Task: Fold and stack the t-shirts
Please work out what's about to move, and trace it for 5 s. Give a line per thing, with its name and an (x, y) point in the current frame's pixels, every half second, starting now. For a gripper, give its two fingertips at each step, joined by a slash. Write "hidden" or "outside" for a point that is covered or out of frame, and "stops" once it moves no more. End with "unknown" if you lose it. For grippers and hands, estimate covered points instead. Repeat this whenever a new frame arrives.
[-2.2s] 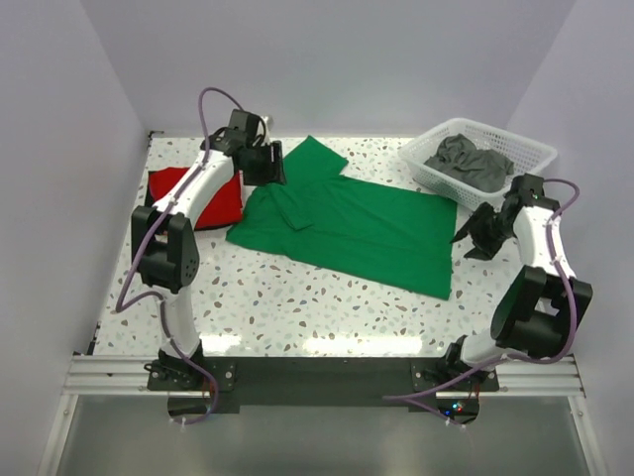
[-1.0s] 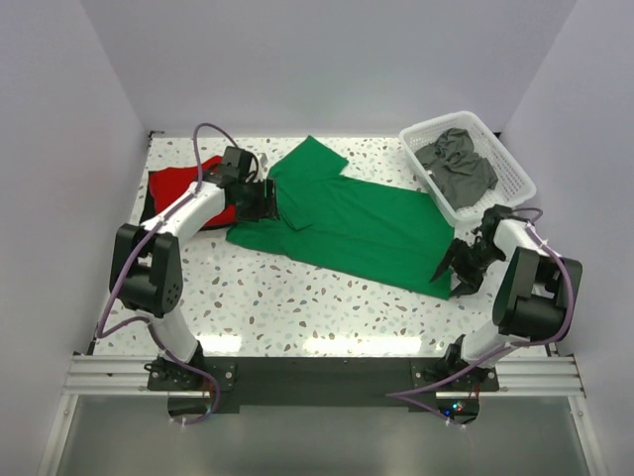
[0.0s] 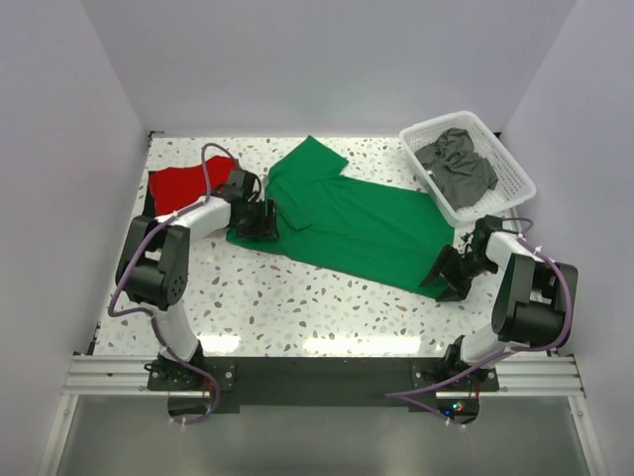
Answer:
robot's left gripper: (259, 238)/(278, 237) (254, 242)/(274, 241) (266, 216)/(285, 215) (277, 218)/(291, 215) (281, 216)/(293, 213) (291, 210)/(302, 206) (304, 205)/(314, 202) (322, 193)/(332, 190) (288, 207)/(302, 204) (275, 233)/(288, 231) (274, 235)/(287, 233)
robot's right gripper: (421, 285)/(436, 298) (427, 297)/(444, 311) (431, 281)/(447, 295) (431, 270)/(447, 284) (431, 270)/(447, 284) (431, 273)/(446, 287) (430, 276)/(446, 291) (430, 277)/(446, 291) (425, 257)/(439, 270) (399, 257)/(414, 266) (401, 259)/(415, 268)

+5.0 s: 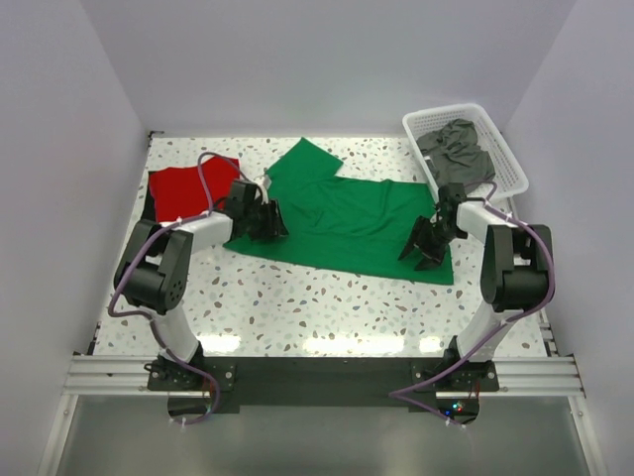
green t-shirt: (341, 219) (339, 236) (335, 254) (329, 261) (329, 261) (330, 258) (332, 255) (332, 254) (331, 255) (331, 254) (331, 263)
white plastic basket: (465, 156) (465, 165) (463, 177) (461, 179) (461, 178) (463, 169) (465, 159) stops
crumpled gray t-shirt: (456, 157) (456, 166) (453, 178) (451, 180) (451, 179) (453, 170) (456, 160) (457, 156) stops
robot's left gripper: (274, 235)/(287, 233) (270, 251)/(283, 248) (262, 274)/(276, 270) (253, 279)/(270, 274) (259, 259)/(276, 254) (258, 267)/(275, 263) (257, 268)/(275, 265) (257, 268)/(274, 265) (254, 269)/(273, 266) (263, 262)/(281, 259) (260, 271)/(278, 266)
robot's right gripper: (401, 259)/(415, 268) (403, 282)/(419, 292) (405, 302)/(421, 313) (412, 276)/(429, 287) (413, 250)/(430, 259) (421, 238)/(439, 246) (431, 220)/(449, 228) (434, 214)/(452, 222) (421, 228)/(439, 237) (399, 250)/(416, 257) (401, 265)/(418, 273)

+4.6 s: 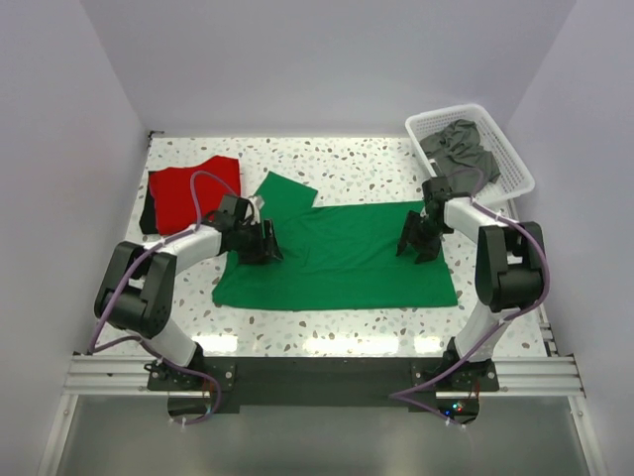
green t-shirt: (331, 254) (331, 266) (328, 281) (325, 293) stops
robot's left gripper: (265, 262)/(282, 258) (257, 276)/(275, 271) (251, 296)/(269, 288) (245, 300)/(265, 290) (255, 239)/(275, 232) (256, 235)/(276, 228) (256, 234)/(277, 227) (258, 222)/(279, 216) (261, 202)/(275, 201) (260, 206)/(272, 205) (267, 204)/(268, 204)
robot's right gripper: (398, 254)/(415, 261) (402, 270)/(419, 278) (407, 294)/(425, 302) (412, 286)/(431, 294) (432, 239)/(449, 245) (431, 238)/(445, 243) (431, 242)/(442, 247) (434, 240)/(437, 242) stops

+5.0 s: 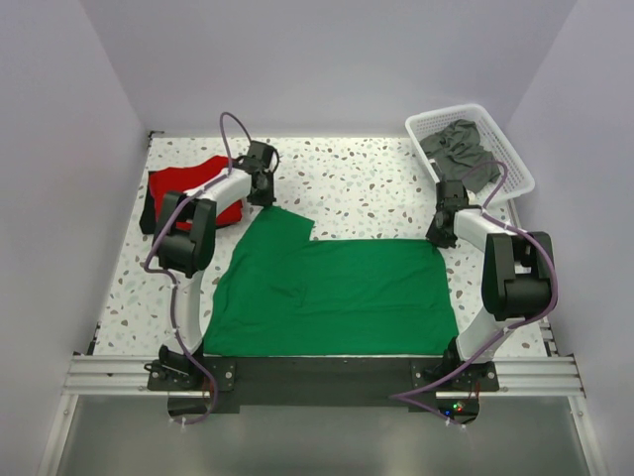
green t-shirt: (326, 294) (328, 290) (329, 267) (329, 270) (328, 276) (328, 283) stops
robot's left gripper: (266, 204)/(268, 204) (270, 200)/(270, 200) (278, 170)/(278, 170) (270, 189)/(270, 189) (257, 219)/(257, 219) (242, 236)/(242, 236) (236, 244)/(236, 244) (238, 251)/(238, 251) (244, 273)/(244, 273) (242, 296)/(244, 296) (237, 288)/(252, 286)
robot's right gripper: (435, 243)/(436, 244) (437, 247)/(437, 247) (437, 224)/(437, 224) (437, 226)/(437, 226) (443, 235)/(443, 235) (445, 255)/(445, 255) (441, 264)/(453, 269) (430, 265)/(443, 270) (374, 249)/(386, 252) (293, 251)/(303, 250) (267, 262)/(278, 260)

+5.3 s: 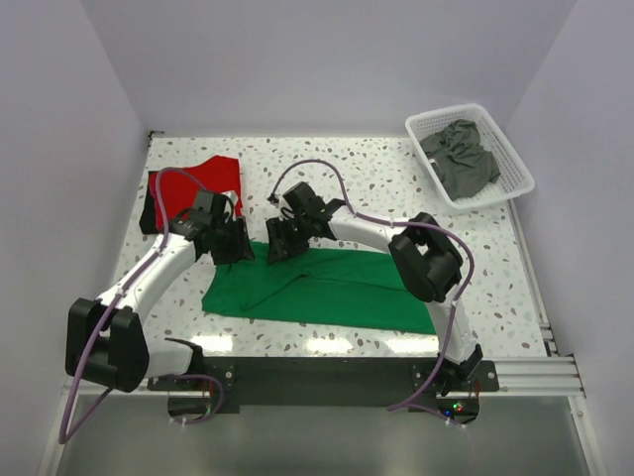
robot's left gripper: (239, 260)/(254, 257) (242, 258)/(257, 254) (240, 268)/(255, 264) (241, 266)/(256, 261) (241, 258)/(257, 253) (231, 241)/(248, 235) (230, 241)/(247, 236) (238, 236)/(247, 233) (238, 236)/(238, 236) (231, 237)/(236, 235) (222, 225)/(240, 219)
robot's right gripper: (269, 262)/(280, 259) (276, 266)/(282, 264) (285, 274)/(285, 274) (291, 284)/(295, 282) (302, 274)/(310, 270) (386, 274)/(399, 275) (404, 276)/(417, 278) (405, 275)/(418, 277) (406, 275)/(418, 277) (406, 275)/(418, 277) (410, 276)/(426, 278)

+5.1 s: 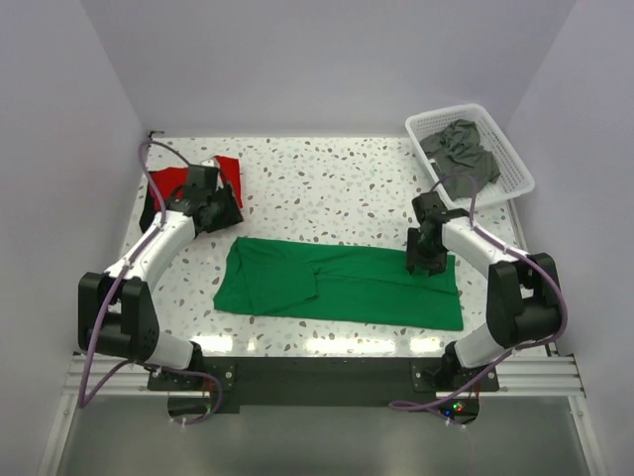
green t-shirt: (339, 283) (340, 282) (346, 275) (354, 259) (353, 253) (348, 252) (339, 247) (329, 242) (323, 241) stops
robot's left gripper: (228, 224)/(244, 219) (271, 261)/(286, 258) (287, 239)/(302, 235) (307, 198)/(320, 196) (321, 183)/(332, 182) (315, 188)/(328, 186) (310, 198)/(324, 194) (314, 184)/(325, 180) (315, 180)/(326, 177) (288, 202)/(305, 199) (273, 298)/(292, 296)
robot's right gripper: (412, 272)/(428, 273) (400, 273)/(417, 275) (404, 277)/(421, 280) (403, 283)/(419, 288) (380, 293)/(396, 298) (389, 285)/(403, 289) (394, 315)/(406, 317) (348, 320)/(360, 322) (327, 315)/(346, 316) (358, 326)/(377, 326) (360, 320)/(374, 320)

